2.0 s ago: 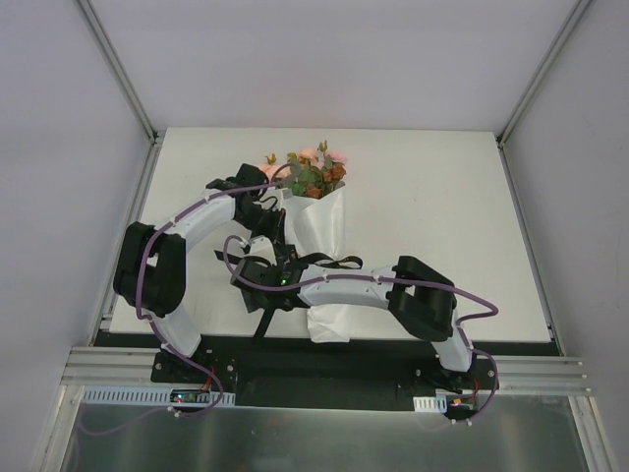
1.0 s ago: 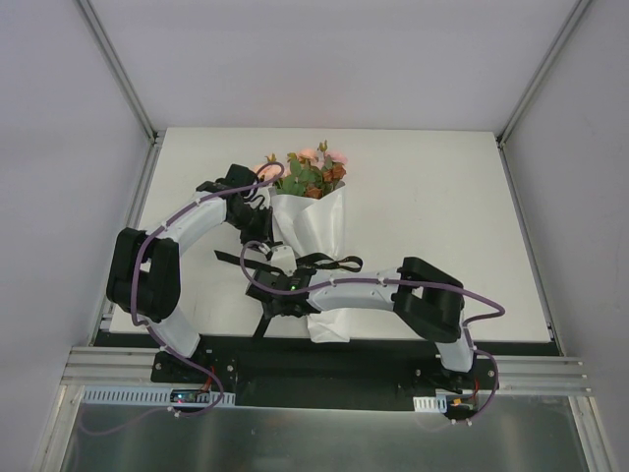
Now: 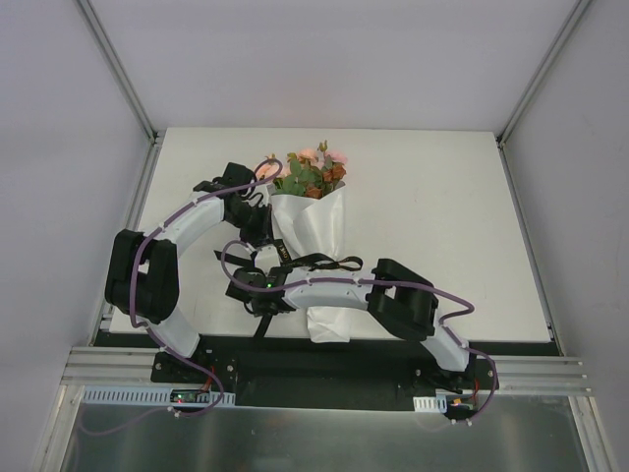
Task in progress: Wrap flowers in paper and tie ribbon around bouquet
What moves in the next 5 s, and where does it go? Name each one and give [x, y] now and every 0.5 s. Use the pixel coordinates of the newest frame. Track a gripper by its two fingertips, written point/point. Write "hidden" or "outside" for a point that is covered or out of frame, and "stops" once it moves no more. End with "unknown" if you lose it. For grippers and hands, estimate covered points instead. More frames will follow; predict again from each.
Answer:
black ribbon with gold lettering: [290, 268] [294, 268] [305, 268] [317, 270] [323, 272] stops
robot's left gripper: [277, 251]/[278, 251] [277, 253]/[278, 253] [292, 254]/[293, 254] [302, 251]/[303, 251] [302, 254]/[303, 254] [301, 256]/[302, 256] [300, 259]/[301, 259] [299, 261]/[299, 261] [299, 261]/[299, 261] [290, 271]/[290, 271] [276, 279]/[295, 279]
robot's right gripper: [266, 306]/[285, 301] [280, 304]/[280, 304] [316, 285]/[316, 285] [385, 290]/[385, 290] [396, 312]/[397, 312] [407, 309]/[408, 309] [359, 278]/[377, 271] [333, 270]/[343, 260] [331, 273]/[334, 270] [337, 277]/[337, 277] [336, 272]/[336, 272]

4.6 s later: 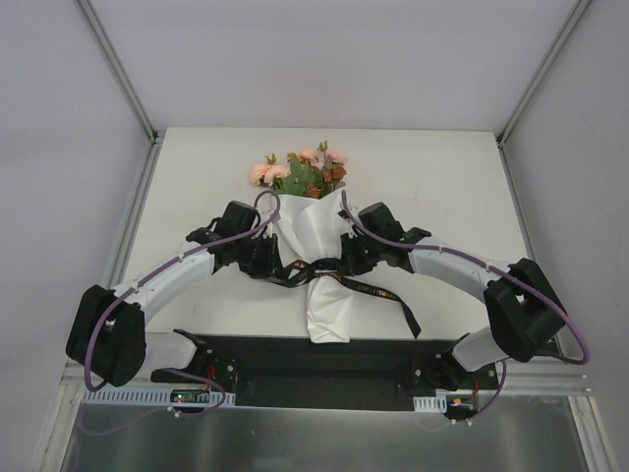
robot's left gripper: [288, 279]/[288, 279] [279, 263]/[296, 263] [315, 249]/[330, 255] [320, 254]/[333, 262] [326, 258]/[327, 258] [325, 260]/[326, 261] [323, 273]/[323, 273] [322, 278]/[323, 279] [322, 279]/[323, 279] [322, 280]/[322, 280] [320, 274]/[322, 275]
robot's right gripper: [338, 273]/[338, 273] [334, 273]/[334, 273] [336, 277]/[336, 277] [335, 275]/[335, 275] [332, 273]/[332, 273] [329, 265]/[329, 265] [325, 259]/[325, 259] [324, 258]/[324, 258] [331, 267]/[335, 271] [335, 270]/[346, 278] [330, 268]/[341, 275]

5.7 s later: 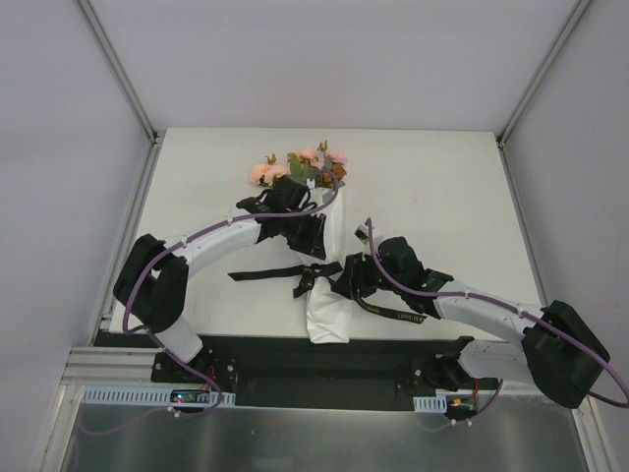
robot's right gripper: [331, 288]/[342, 283] [328, 285]/[334, 282] [331, 288]/[340, 281] [333, 287]/[339, 282] [336, 276]/[336, 276] [335, 268]/[335, 268] [329, 268]/[329, 268] [336, 274]/[342, 273] [326, 242]/[331, 240] [325, 258]/[328, 257] [329, 252]/[333, 250]

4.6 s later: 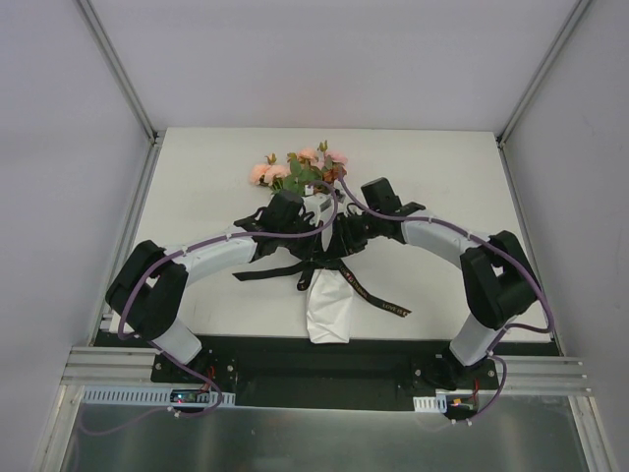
robot's left gripper: [325, 256]/[325, 256] [324, 256]/[325, 257] [325, 256]/[325, 256] [307, 250]/[323, 256] [289, 282]/[304, 285] [307, 281]/[308, 281] [340, 289]/[341, 289] [341, 289]/[350, 291] [292, 252]/[314, 255] [299, 251]/[317, 250] [311, 250]/[318, 250]
robot's right gripper: [325, 257]/[329, 256] [330, 250]/[334, 248] [328, 255]/[332, 253] [330, 255]/[330, 255] [328, 251]/[328, 251] [326, 249]/[326, 249] [317, 241]/[317, 241] [317, 242]/[317, 242] [311, 246]/[312, 246] stops

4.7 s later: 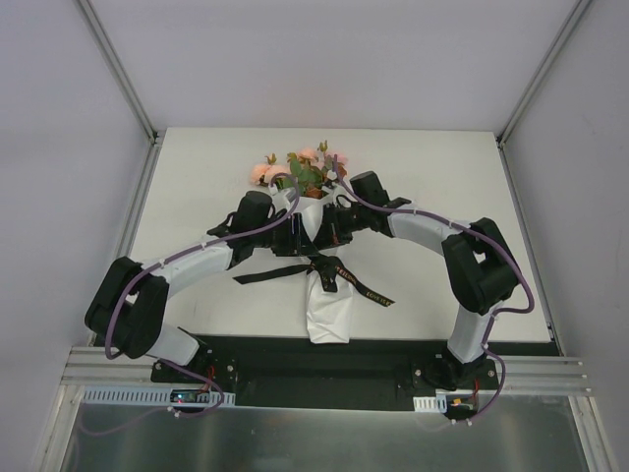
black ribbon with gold lettering: [322, 268] [322, 268] [322, 268] [321, 269] [321, 269] [320, 269] [320, 269] [315, 272] [308, 273] stops
robot's left gripper: [309, 251]/[317, 250] [313, 251]/[313, 251] [313, 251]/[314, 251] [313, 254]/[314, 254] [312, 253]/[312, 253] [312, 255]/[312, 255] [312, 255]/[312, 254] [296, 253]/[296, 253] [280, 258]/[281, 258] [281, 259]/[282, 258] [288, 259]/[288, 258]
robot's right gripper: [310, 249]/[310, 249] [311, 246]/[314, 246] [325, 278]/[342, 267] [323, 280]/[344, 264] [315, 276]/[336, 261] [324, 267]/[333, 261] [326, 268]/[329, 265] [339, 276]/[339, 276] [345, 291]/[345, 291] [333, 298]/[345, 292] [352, 288]/[362, 283]

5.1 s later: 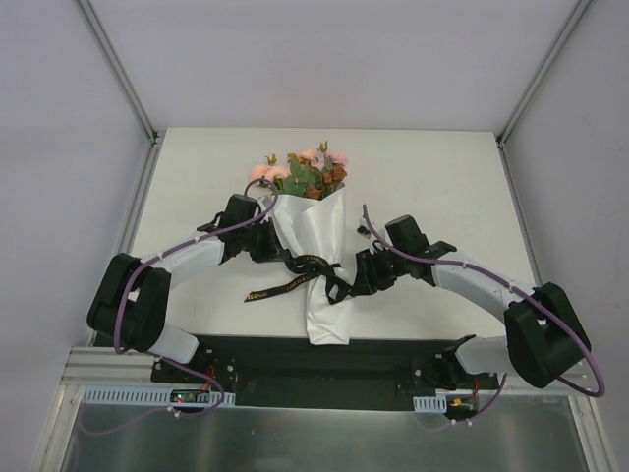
black ribbon with gold lettering: [309, 275] [309, 275] [315, 277] [320, 277] stops
robot's left gripper: [288, 257]/[288, 257] [288, 254]/[289, 254] [292, 253]/[293, 253] [309, 245]/[309, 245] [317, 248]/[317, 248] [317, 250]/[318, 250] [317, 250]/[318, 250] [317, 250]/[318, 250] [308, 251]/[320, 250] [313, 253]/[318, 253] [312, 250]/[312, 250]
robot's right gripper: [351, 293]/[360, 288] [350, 295]/[360, 290] [356, 290]/[356, 290] [375, 306]/[375, 306] [392, 319]/[392, 319] [383, 313]/[399, 315] [334, 282]/[360, 279] [323, 280]/[344, 277] [326, 278]/[343, 276] [332, 275]/[333, 275] [331, 276]/[331, 276]

